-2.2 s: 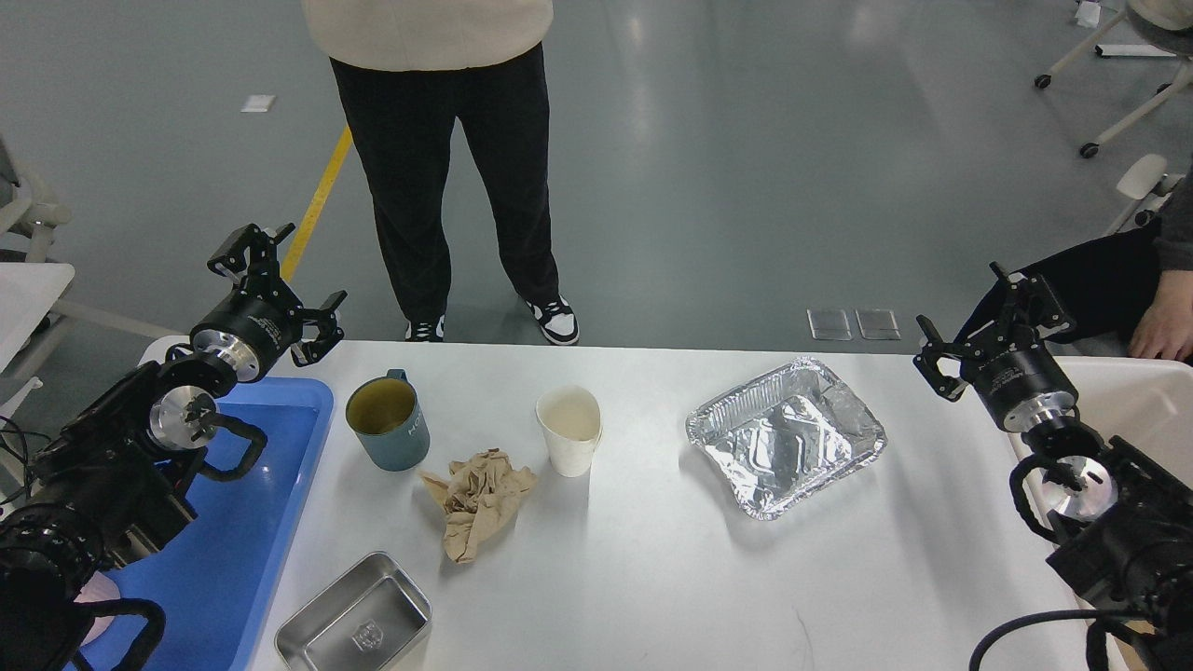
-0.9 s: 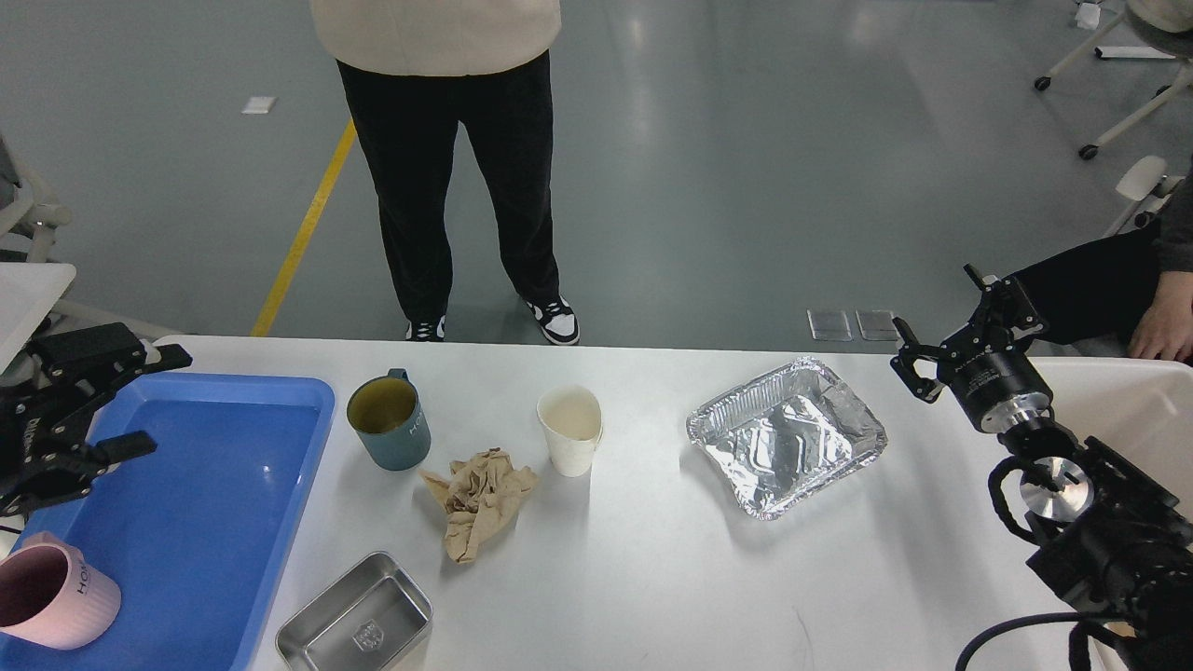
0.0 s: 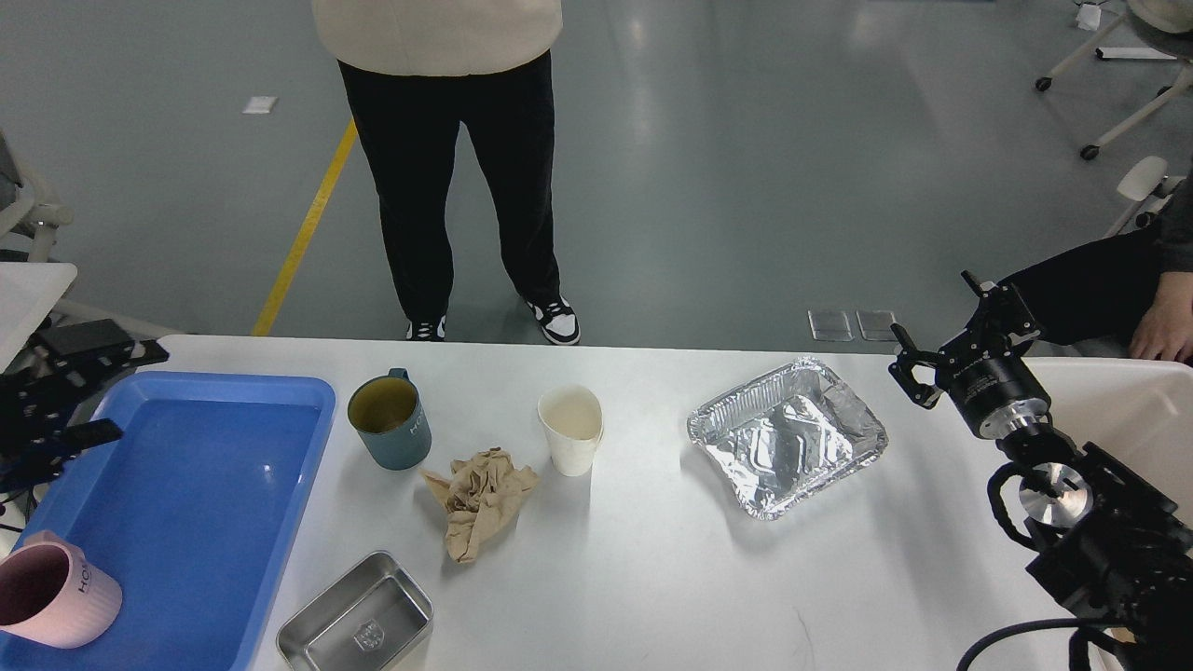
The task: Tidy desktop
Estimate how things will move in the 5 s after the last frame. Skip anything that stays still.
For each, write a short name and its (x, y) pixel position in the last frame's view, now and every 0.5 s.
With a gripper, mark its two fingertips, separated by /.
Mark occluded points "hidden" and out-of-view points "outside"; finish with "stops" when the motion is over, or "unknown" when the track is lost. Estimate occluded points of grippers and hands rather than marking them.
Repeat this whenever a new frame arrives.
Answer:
teal HOME mug: (388, 421) (386, 422) (385, 423) (383, 423) (370, 413) (216, 348) (121, 362) (139, 529) (144, 565) (156, 596) (160, 600)
robot's left gripper: (169, 349)/(124, 419) (378, 397)/(335, 443) (349, 422)/(333, 438) (349, 446)/(349, 446) (360, 432)/(360, 432) (137, 316)/(137, 316) (56, 363)/(56, 363) (99, 532)/(99, 532) (92, 564)/(92, 564) (132, 586)/(85, 597) (163, 545)/(78, 569)
robot's right gripper: (960, 266)/(897, 315) (959, 265)/(895, 314) (959, 266)/(896, 315) (956, 268)/(893, 317) (956, 264)/(892, 313) (951, 260)/(887, 309) (932, 248)/(869, 299) (934, 256)/(872, 306) (937, 268)/(875, 318) stops

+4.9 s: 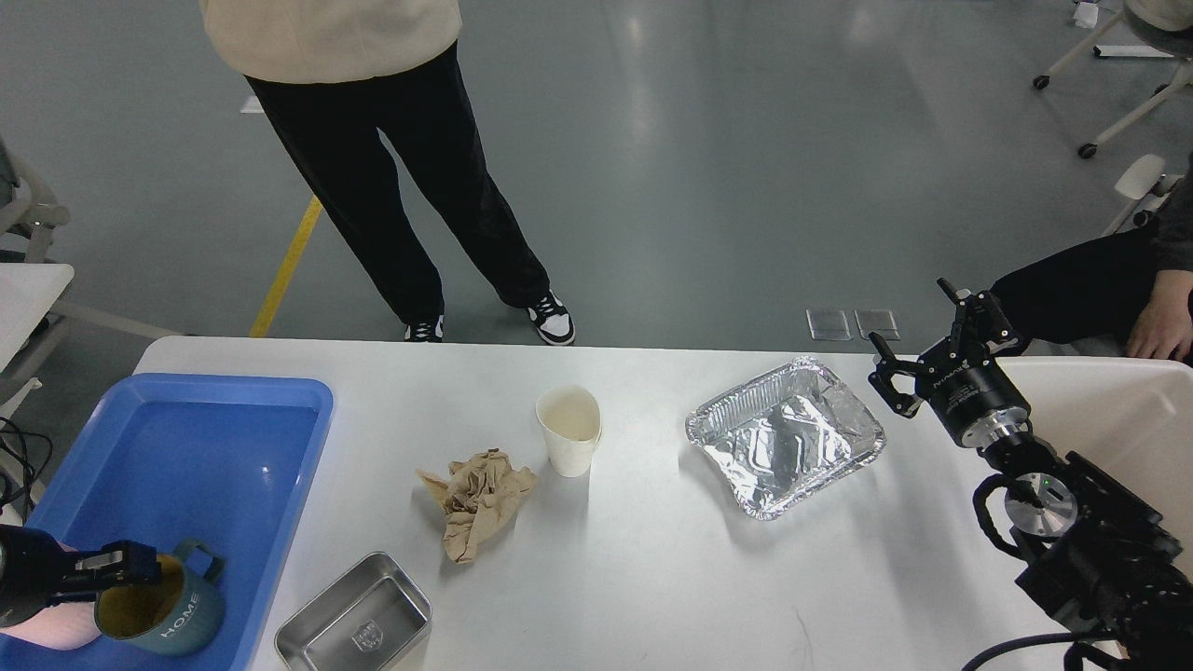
robot's left gripper: (162, 562)/(77, 585) (132, 324)/(59, 363) (215, 196)/(179, 259) (242, 224)/(212, 289) (112, 267)/(48, 309) (13, 160)/outside (35, 191)/outside (167, 399)/(85, 423) (291, 516)/(211, 511) (346, 563)/(273, 547) (354, 586)/(298, 568)

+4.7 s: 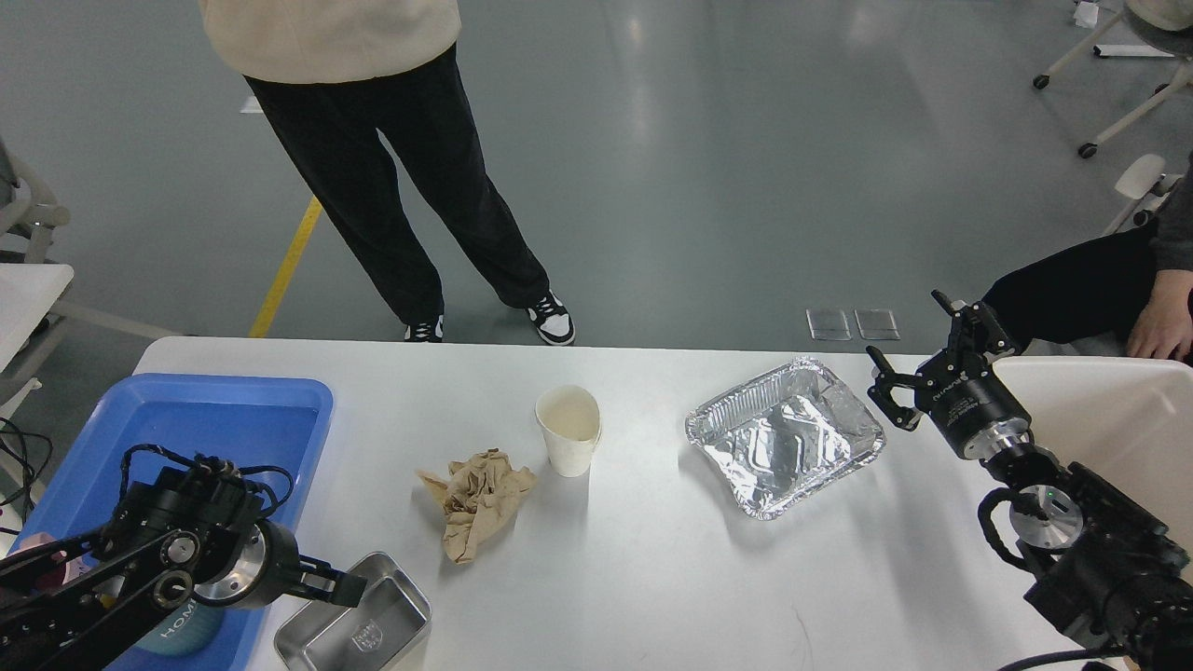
stainless steel container: (354, 619) (359, 612) (363, 605) (380, 596) (414, 505) (419, 330) (344, 220) (118, 271) (110, 400) (164, 433) (174, 446)
robot's left gripper: (352, 571)/(283, 553) (355, 593)/(308, 575) (329, 585)/(325, 583) (333, 579)/(333, 579) (377, 505)/(377, 505) (386, 290)/(386, 290) (322, 190)/(322, 190) (59, 284)/(59, 284) (53, 411)/(52, 411) (118, 442)/(115, 443) (149, 447)/(111, 458)

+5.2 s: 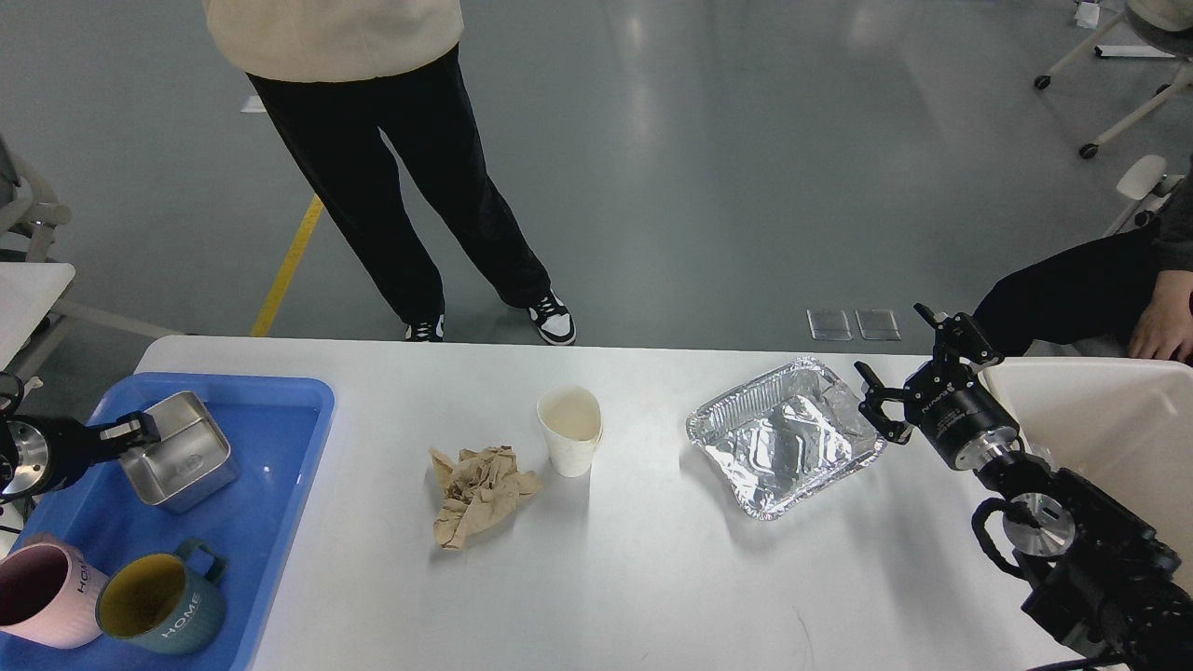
robot's left gripper: (161, 413)/(91, 443) (203, 281)/(159, 332) (211, 323)/(160, 362) (172, 344)/(130, 389) (189, 325)/(149, 371) (246, 272)/(242, 336) (354, 282)/(374, 346) (373, 283)/(403, 346) (406, 281)/(439, 343) (407, 293)/(441, 353) (379, 309)/(414, 368)
robot's right gripper: (911, 299)/(858, 352) (887, 296)/(834, 349) (880, 299)/(829, 354) (879, 300)/(828, 354) (880, 298)/(829, 352) (883, 295)/(832, 349) (901, 292)/(848, 346) (926, 271)/(875, 329) (1108, 386)/(1166, 443) outside (967, 391)/(1041, 405)

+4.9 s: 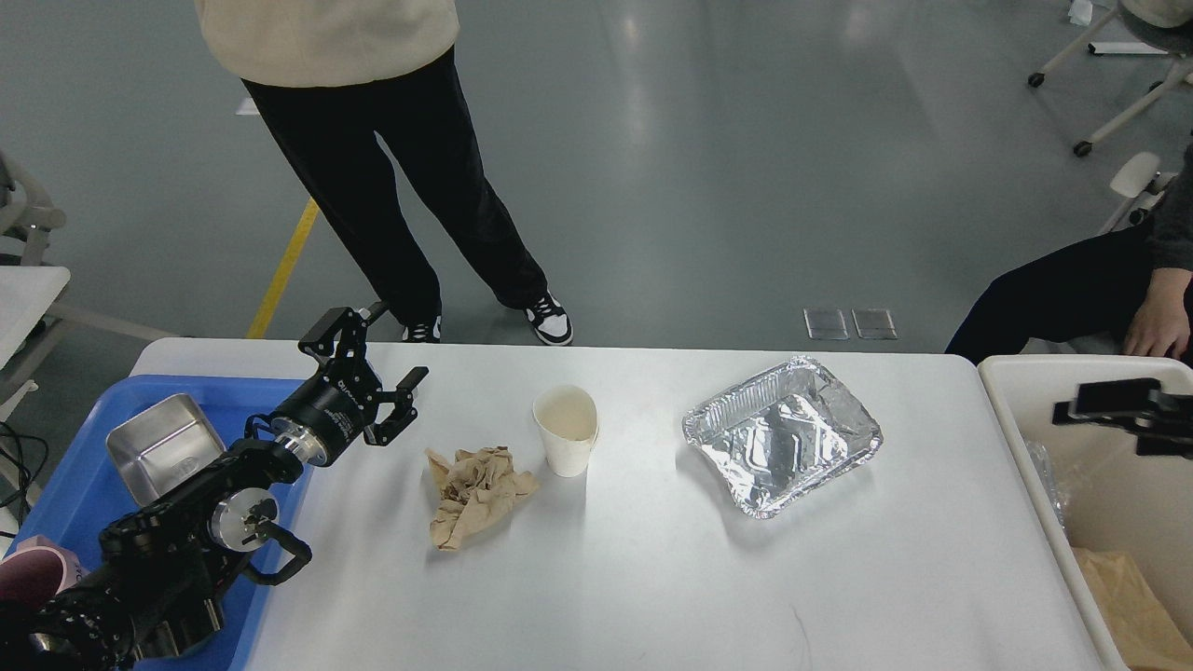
aluminium foil tray: (785, 438) (785, 438) (785, 438) (785, 438) (777, 439) (759, 423) (813, 384) (844, 337) (773, 314) (759, 330) (760, 346)
robot's left gripper: (386, 305)/(420, 365) (354, 339)/(389, 397) (345, 364)/(380, 421) (331, 357)/(368, 415) (320, 334)/(359, 392) (303, 331)/(343, 389) (300, 330)/(340, 388) (299, 325)/(339, 383) (265, 307)/(306, 367) (219, 288)/(264, 346) (253, 288)/(286, 355)
robot's right gripper: (1038, 406)/(1115, 433) (879, 390)/(948, 383) (834, 379)/(900, 367) (817, 395)/(870, 384) (825, 405)/(848, 400) (822, 417)/(824, 416) (869, 392)/(869, 392) (927, 329)/(927, 329) (837, 326)/(837, 326) (820, 358)/(820, 358) (822, 369)/(822, 369)

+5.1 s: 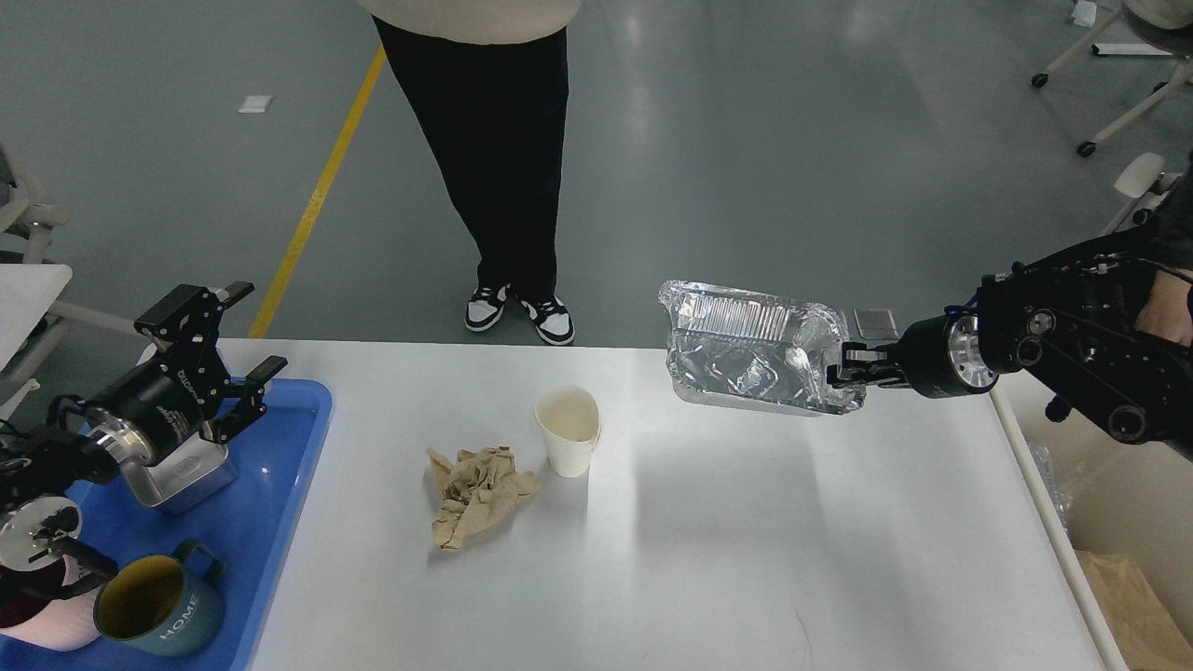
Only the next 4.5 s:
white paper cup: (569, 431) (569, 431) (569, 431) (569, 431) (569, 431) (569, 431) (569, 431) (568, 431) (558, 424) (513, 352)
robot's left gripper: (247, 283)/(275, 352) (108, 330)/(90, 409) (29, 350)/outside (93, 378)/(34, 441) (362, 403)/(292, 423) (521, 375)/(454, 381) (558, 393)/(501, 395) (556, 407)/(527, 408) (545, 422)/(545, 422) (495, 346)/(495, 346)

